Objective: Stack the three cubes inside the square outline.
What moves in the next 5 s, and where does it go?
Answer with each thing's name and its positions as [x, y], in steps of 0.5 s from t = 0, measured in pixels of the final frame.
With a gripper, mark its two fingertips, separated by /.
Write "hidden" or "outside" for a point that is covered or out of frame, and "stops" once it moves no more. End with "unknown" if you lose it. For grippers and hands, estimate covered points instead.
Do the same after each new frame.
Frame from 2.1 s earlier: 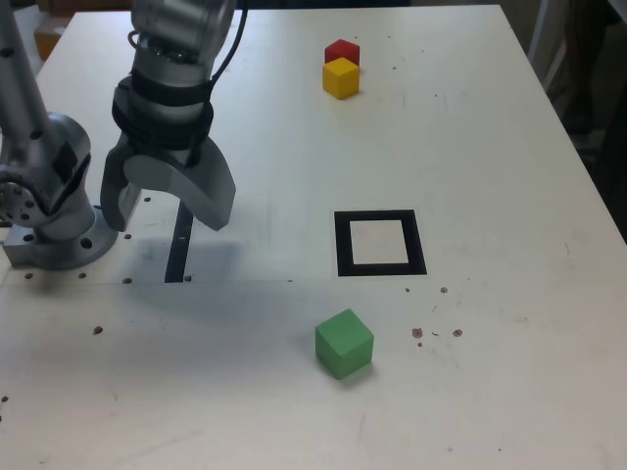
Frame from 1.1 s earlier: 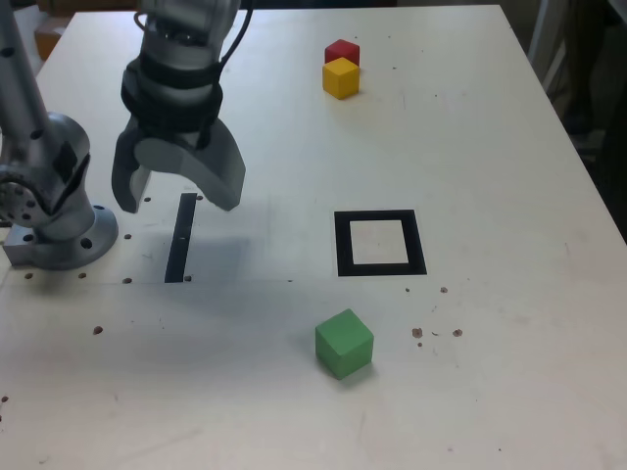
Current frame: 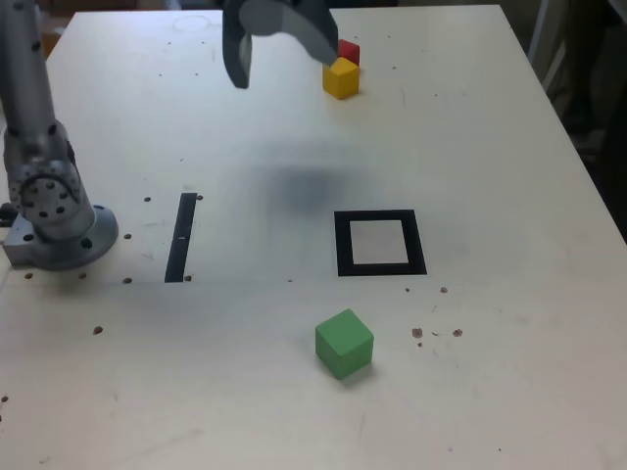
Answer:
red cube: [342, 59] [342, 59] [342, 59] [342, 59] [342, 59] [341, 59] [338, 59] [345, 53] [356, 27] [353, 18] [340, 68]
gripper: [331, 85]/[250, 76] [345, 42]/[270, 35] [365, 28]/[298, 20] [371, 52]/[310, 41] [375, 69]/[317, 58] [368, 85]/[319, 75] [361, 82]/[324, 75] [361, 76]/[333, 72] [371, 40]/[341, 36] [375, 37]/[342, 30] [365, 88]/[326, 81]

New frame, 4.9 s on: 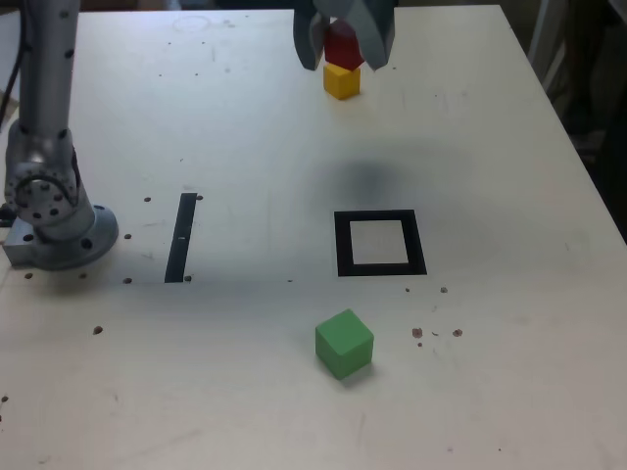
red cube: [345, 45] [321, 160] [354, 226] [365, 222] [378, 224] stops
gripper: [366, 74]/[329, 66] [343, 190]/[303, 179] [376, 254]/[335, 241] [390, 249]/[351, 235] [397, 242]/[351, 227] [447, 221]/[357, 200] [418, 147]/[329, 133] [403, 66]/[326, 61] [370, 68]/[304, 65] [357, 69]/[300, 71] [361, 84]/[321, 89]

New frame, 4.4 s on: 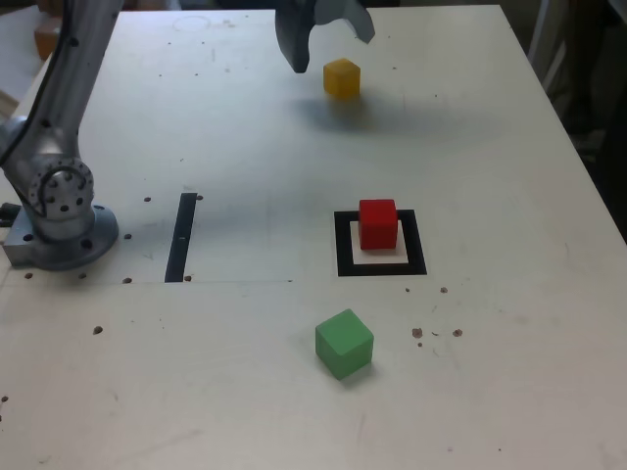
yellow cube: [342, 78] [342, 78] [342, 78] [340, 82] [346, 71] [356, 82] [368, 133] [373, 157] [374, 183] [375, 192] [376, 195]
gripper: [358, 62]/[299, 64] [363, 82]/[317, 87] [348, 86]/[324, 90] [346, 88]/[329, 91] [349, 80]/[334, 82] [364, 85]/[347, 85] [373, 147]/[352, 144] [379, 168]/[358, 165] [380, 198]/[359, 195] [387, 205]/[361, 202] [392, 207]/[359, 203]

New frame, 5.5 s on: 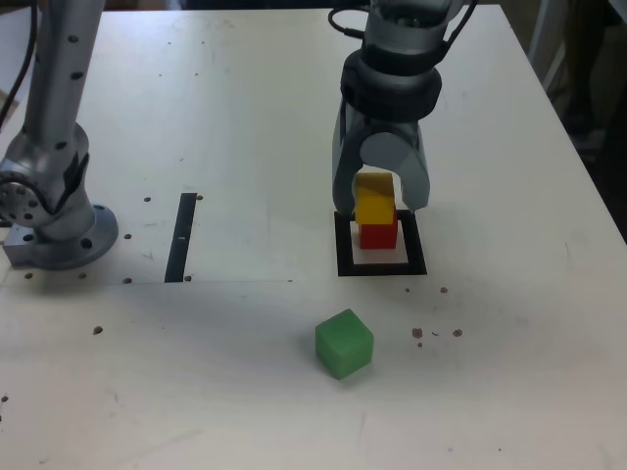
green cube: [344, 344] [344, 344] [344, 344] [344, 344] [344, 344] [344, 344] [344, 344] [344, 344] [344, 344] [342, 344] [349, 325]
gripper: [438, 208]/[352, 197] [422, 187]/[333, 177] [377, 214]/[272, 203] [329, 287]/[215, 277] [365, 324]/[257, 319] [379, 342]/[280, 347] [390, 341]/[297, 347] [390, 350]/[307, 357] [359, 353]/[313, 357] [351, 350]/[321, 353] [346, 343]/[320, 344]

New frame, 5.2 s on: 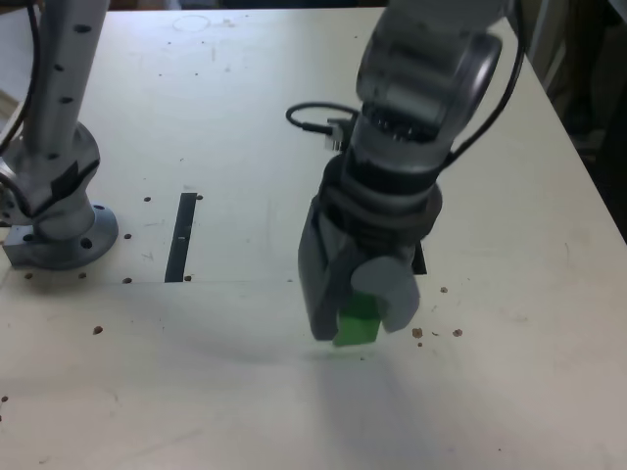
green cube: [355, 313] [377, 242] [374, 169] [366, 150] [372, 153] [375, 161] [377, 164] [376, 168] stops
gripper: [355, 321]/[330, 322] [383, 247]/[355, 247] [390, 166]/[364, 166] [372, 158]/[348, 157] [381, 161]/[357, 159] [384, 169]/[354, 166] [399, 173]/[358, 169] [432, 183]/[345, 173] [431, 117]/[332, 121] [338, 113]/[239, 115] [272, 181]/[184, 177]

